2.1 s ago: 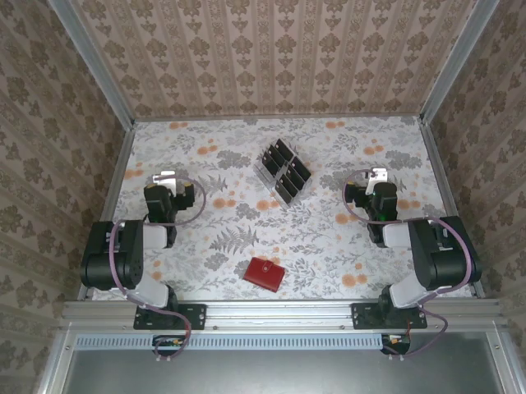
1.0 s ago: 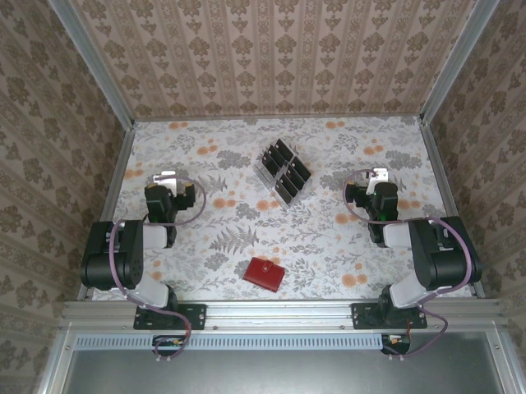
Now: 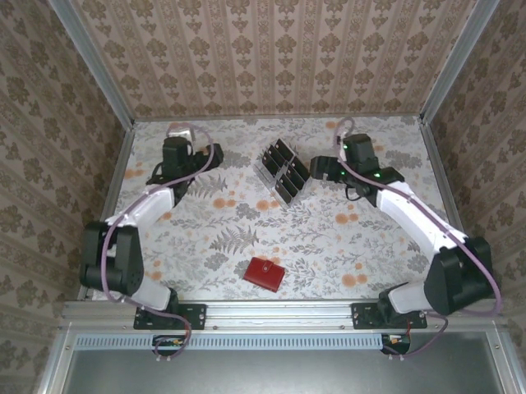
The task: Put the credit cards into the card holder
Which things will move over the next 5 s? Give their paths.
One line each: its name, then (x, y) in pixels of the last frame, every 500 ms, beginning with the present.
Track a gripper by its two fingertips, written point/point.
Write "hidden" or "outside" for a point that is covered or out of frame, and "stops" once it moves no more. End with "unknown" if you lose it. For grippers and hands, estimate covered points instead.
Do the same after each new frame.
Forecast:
clear stand with black cards: (283, 172) (283, 172) (283, 172) (290, 176) (303, 185) stops
red card holder: (264, 273) (264, 273) (264, 273) (264, 273) (264, 273) (264, 273) (264, 273) (264, 273) (264, 273) (266, 255) (268, 233)
robot's left gripper: (191, 155)/(216, 149) (229, 146)/(249, 137) (253, 141)/(270, 131) (270, 147)/(287, 137) (291, 154)/(309, 147) (278, 152)/(295, 143) (234, 156)/(251, 144) (206, 197)/(229, 187) (198, 210)/(221, 200) stops
robot's right gripper: (316, 165)/(342, 167) (306, 170)/(332, 170) (309, 171)/(335, 170) (319, 180)/(346, 180) (329, 182)/(357, 185) (317, 193)/(343, 192) (278, 248)/(298, 234) (271, 270)/(287, 253) (264, 272)/(279, 255) (263, 259)/(272, 251) (258, 227)/(277, 224)

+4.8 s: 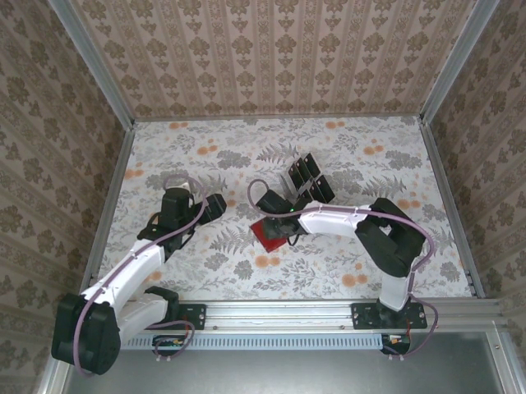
red card holder: (269, 233) (265, 232) (265, 232) (265, 231) (266, 231) (267, 228) (258, 219) (255, 215) (253, 216) (250, 217) (245, 219)
robot's left gripper: (197, 211)/(220, 201) (194, 212)/(217, 201) (187, 213)/(210, 201) (188, 214)/(210, 202) (189, 214)/(211, 202) (194, 212)/(216, 200) (217, 213)/(236, 201) (224, 210)/(240, 199) (233, 207)/(244, 197) (241, 197)/(241, 197) (234, 199)/(235, 199)
robot's right gripper: (269, 231)/(281, 228) (256, 225)/(275, 220) (262, 232)/(276, 225) (264, 229)/(275, 223) (270, 226)/(272, 225) (271, 221)/(271, 221) (263, 212)/(263, 212) (258, 209)/(258, 209) (255, 208)/(255, 208) (257, 208)/(257, 208) (260, 205)/(272, 204)

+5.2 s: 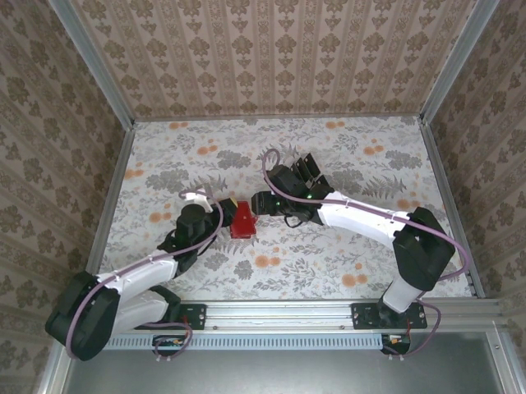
robot's left gripper: (233, 200)/(233, 200) (232, 201)/(232, 201) (231, 202)/(232, 201) (211, 210)/(226, 203) (212, 218)/(229, 211) (222, 215)/(239, 210) (225, 215)/(239, 210) (229, 218)/(231, 217) (218, 217)/(219, 217) (208, 221)/(218, 218) (206, 210)/(223, 207)
robot's right gripper: (256, 204)/(272, 203) (250, 210)/(265, 209) (257, 218)/(262, 218) (256, 216)/(256, 216) (252, 215)/(252, 215) (250, 212)/(250, 212) (249, 211)/(249, 211) (250, 210)/(250, 210) (267, 219)/(267, 219) (269, 223)/(274, 223) (265, 217)/(276, 219)

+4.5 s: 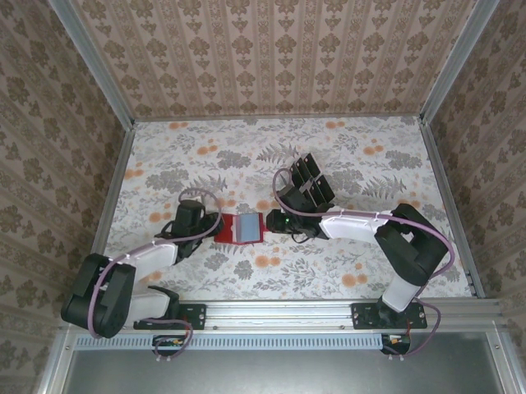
robot's left gripper: (208, 221)/(218, 218) (205, 209)/(223, 206) (217, 215)/(236, 215) (205, 216)/(225, 214) (193, 213)/(213, 209) (188, 215)/(207, 210) (190, 222)/(208, 217) (195, 219)/(213, 214) (206, 214)/(224, 211) (202, 223)/(221, 220) (199, 228)/(218, 225)
robot's right gripper: (269, 223)/(274, 223) (265, 218)/(276, 219) (250, 218)/(258, 219) (245, 223)/(255, 224) (222, 219)/(231, 220) (216, 224)/(229, 226) (214, 221)/(227, 224) (228, 205)/(241, 207) (252, 212)/(267, 211) (264, 217)/(275, 214) (280, 221)/(280, 221)

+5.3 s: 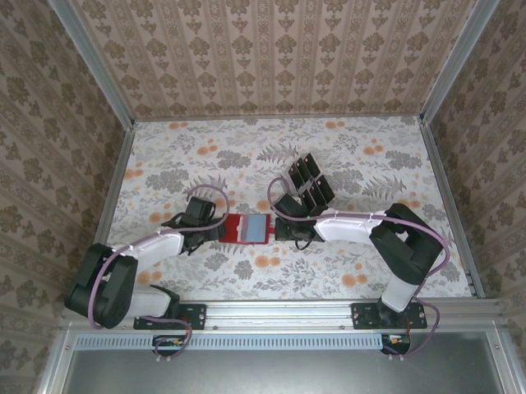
robot's left gripper: (200, 230)/(219, 227) (199, 229)/(219, 225) (200, 219)/(220, 216) (204, 223)/(223, 221) (205, 230)/(224, 227) (206, 230)/(225, 227) (206, 230)/(225, 228) (205, 234)/(224, 231) (205, 228)/(224, 225) (218, 232)/(236, 233) (227, 225)/(245, 228)
robot's right gripper: (283, 229)/(283, 229) (277, 226)/(285, 227) (251, 212)/(266, 212) (251, 222)/(266, 222) (255, 220)/(269, 220) (254, 219)/(268, 219) (249, 220)/(263, 220) (241, 218)/(254, 220) (238, 216)/(252, 220) stops

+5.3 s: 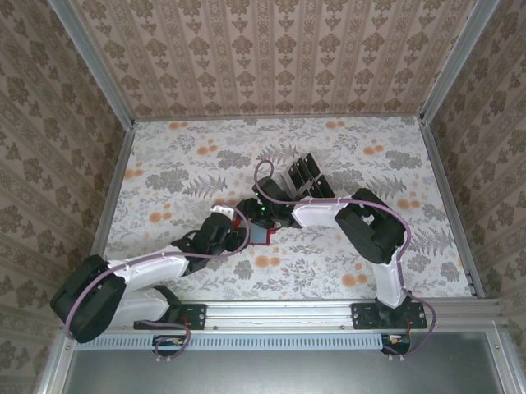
robot's right gripper: (238, 214)/(250, 220) (238, 214)/(250, 219) (241, 214)/(254, 219) (245, 219)/(258, 224) (246, 222)/(258, 228) (245, 222)/(258, 227) (244, 219)/(258, 223) (238, 217)/(251, 221) (237, 217)/(250, 222) (242, 204)/(256, 209) (249, 212)/(263, 217)

